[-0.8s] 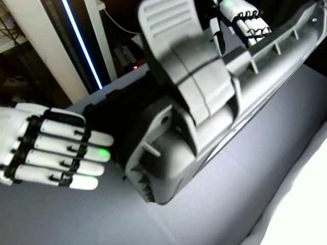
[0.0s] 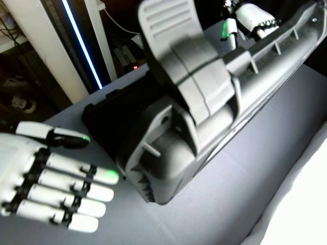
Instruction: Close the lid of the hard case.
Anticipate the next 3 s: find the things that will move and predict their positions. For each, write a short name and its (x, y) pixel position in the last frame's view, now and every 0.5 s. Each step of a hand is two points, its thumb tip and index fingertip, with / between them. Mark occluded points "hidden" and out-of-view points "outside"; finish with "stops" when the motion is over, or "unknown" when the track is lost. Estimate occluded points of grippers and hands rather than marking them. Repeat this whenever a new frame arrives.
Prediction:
black hard case lid: (216, 103) (216, 103) (211, 99) (190, 83) (173, 82) (157, 81) (147, 81)
left hand: (89, 141)/(118, 177) (109, 166)/(143, 218) (133, 167)/(176, 213) (122, 139)/(169, 177) (111, 129)/(155, 162) (101, 119)/(142, 146) (95, 113)/(134, 137)
right hand: (235, 58)/(271, 61) (243, 71)/(290, 86) (251, 68)/(297, 90) (243, 51)/(281, 73) (229, 45)/(264, 67) (216, 39)/(248, 61) (207, 35)/(238, 58)

